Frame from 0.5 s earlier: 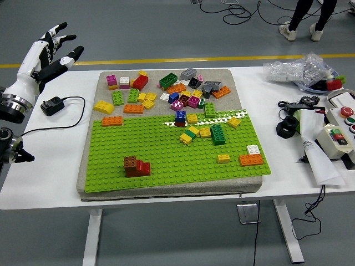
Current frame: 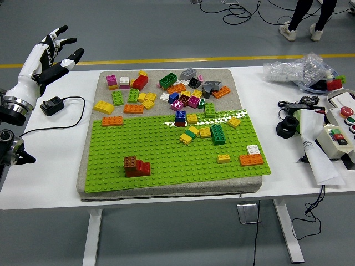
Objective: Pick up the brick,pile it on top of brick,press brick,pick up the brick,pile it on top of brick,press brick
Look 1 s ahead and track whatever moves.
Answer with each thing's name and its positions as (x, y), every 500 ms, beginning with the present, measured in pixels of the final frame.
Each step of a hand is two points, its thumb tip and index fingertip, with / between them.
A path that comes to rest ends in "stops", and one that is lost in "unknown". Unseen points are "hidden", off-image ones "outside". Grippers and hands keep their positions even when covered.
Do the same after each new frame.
robot hand: (82, 50)/(75, 39) (77, 51)/(70, 41) (72, 52)/(67, 44)

